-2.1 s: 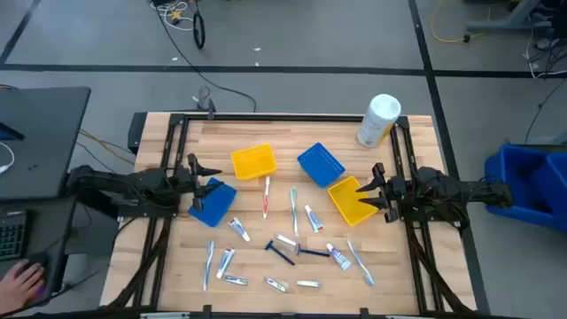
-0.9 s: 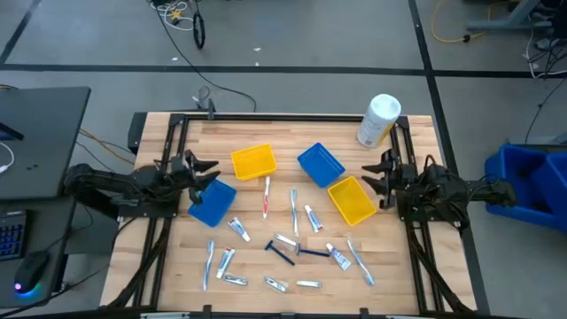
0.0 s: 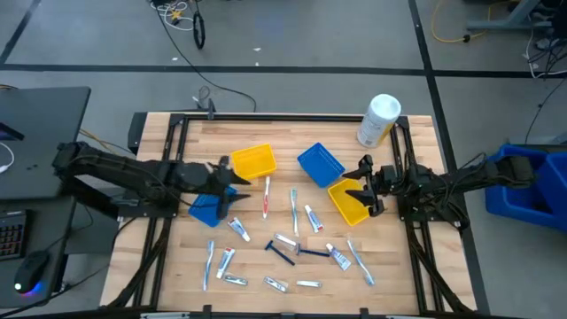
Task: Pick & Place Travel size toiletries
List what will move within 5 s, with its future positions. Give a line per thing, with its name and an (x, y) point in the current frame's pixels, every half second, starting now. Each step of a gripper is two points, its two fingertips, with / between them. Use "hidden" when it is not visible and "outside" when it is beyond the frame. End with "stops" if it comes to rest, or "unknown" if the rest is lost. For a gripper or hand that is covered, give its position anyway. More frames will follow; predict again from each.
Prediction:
small toothpaste tube: (239, 229) (239, 229) (239, 229) (239, 229) (239, 229) hidden hidden hidden (214, 201) (214, 203) (214, 208)
robot's left gripper: (252, 186)/(252, 197) (257, 219)/(255, 230) (250, 228)/(247, 238) (244, 229)/(241, 238) (243, 230)/(241, 237) (247, 229)/(246, 233) (245, 210)/(246, 215) (220, 194)/(223, 197) (216, 198)/(219, 200) (215, 201)/(219, 204) (221, 196)/(228, 203)
robot's right gripper: (344, 191)/(341, 177) (324, 197)/(322, 182) (322, 198)/(320, 184) (322, 197)/(320, 185) (322, 199)/(320, 186) (321, 199)/(320, 187) (321, 199)/(320, 187) (321, 196)/(320, 185) stops

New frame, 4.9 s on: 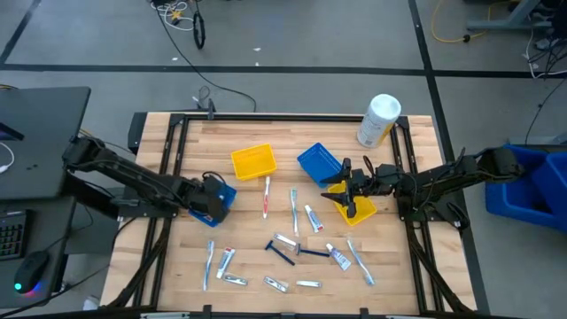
small toothpaste tube: (214, 208) (214, 208) (214, 208) (215, 206) (219, 200) (222, 195) stops
robot's left gripper: (218, 197)/(225, 203) (237, 193)/(243, 198) (258, 193)/(264, 199) (261, 188)/(268, 194) (264, 187)/(271, 193) (270, 183)/(278, 189) (268, 184)/(275, 190) (262, 185)/(270, 191) (260, 189)/(266, 193) (267, 193)/(268, 193) (267, 188)/(268, 189)

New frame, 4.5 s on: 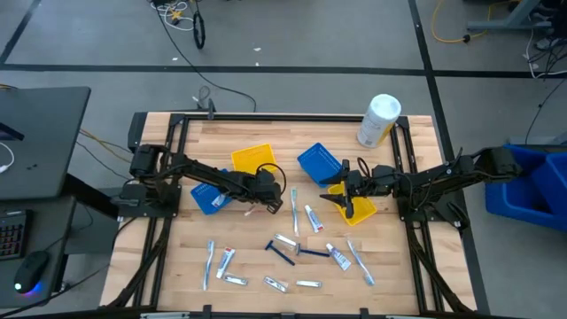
red and white toothbrush: (261, 200) hidden hidden hidden hidden hidden hidden (256, 159) stops
robot's left gripper: (267, 193)/(268, 193) (267, 188)/(268, 189) (261, 153)/(262, 154) (265, 139)/(266, 140) (261, 149)/(263, 150) (256, 151)/(263, 156) (253, 160)/(260, 166) (267, 188)/(271, 195) (262, 204)/(264, 211) (257, 209)/(259, 217) (269, 215)/(270, 223)
robot's right gripper: (320, 195)/(319, 183) (320, 196)/(319, 183) (320, 196)/(319, 183) (320, 196)/(319, 183) (320, 196)/(319, 183) (320, 196)/(319, 183) (319, 194)/(320, 180) (319, 192)/(320, 178) (320, 198)/(320, 183) (315, 208)/(314, 193) (313, 248)/(310, 234)

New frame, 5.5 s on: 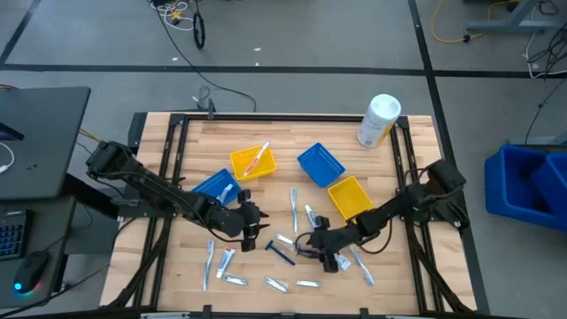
dark blue razor: (312, 252) (312, 252) (313, 252) (308, 237) (314, 180) (317, 163) (318, 165) stops
robot's right gripper: (310, 258)/(308, 245) (311, 253)/(310, 245) (309, 249)/(308, 247) (306, 236)/(306, 233) (310, 177)/(311, 175) (317, 163)/(318, 161) (317, 165)/(318, 163) (317, 167)/(319, 164) (315, 165)/(319, 155) (310, 201)/(311, 189) (327, 250)/(325, 236)

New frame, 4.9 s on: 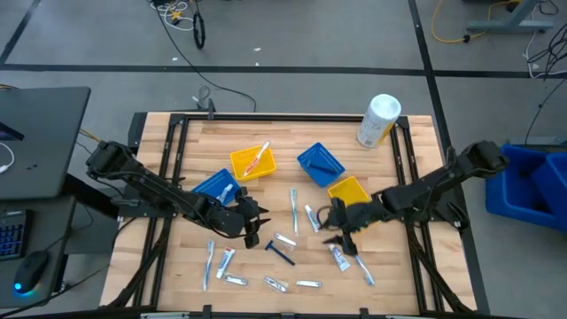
robot's right gripper: (323, 242)/(321, 229) (338, 264)/(337, 249) (338, 261)/(337, 246) (335, 262)/(333, 247) (327, 258)/(325, 242) (311, 245)/(309, 229) (287, 243)/(287, 229) (283, 240)/(285, 228) (290, 244)/(290, 235) (291, 243)/(291, 239) (289, 242)/(289, 239)

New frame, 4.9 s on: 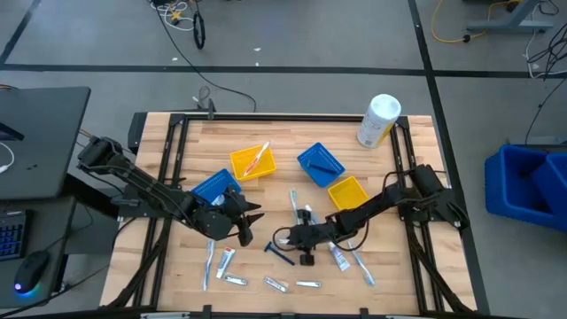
robot's left gripper: (261, 207)/(264, 214) (261, 207)/(264, 214) (261, 202)/(264, 209) (261, 203)/(264, 210) (261, 203)/(264, 210) (261, 207)/(264, 213) (259, 227)/(261, 233) (246, 239)/(251, 247) (227, 242)/(236, 253) (218, 256)/(227, 265) (219, 259)/(227, 268)
robot's right gripper: (289, 244)/(289, 241) (308, 220)/(309, 217) (349, 196)/(351, 194) (348, 196)/(352, 192) (342, 198)/(348, 190) (320, 207)/(324, 198) (320, 218)/(323, 208) stops

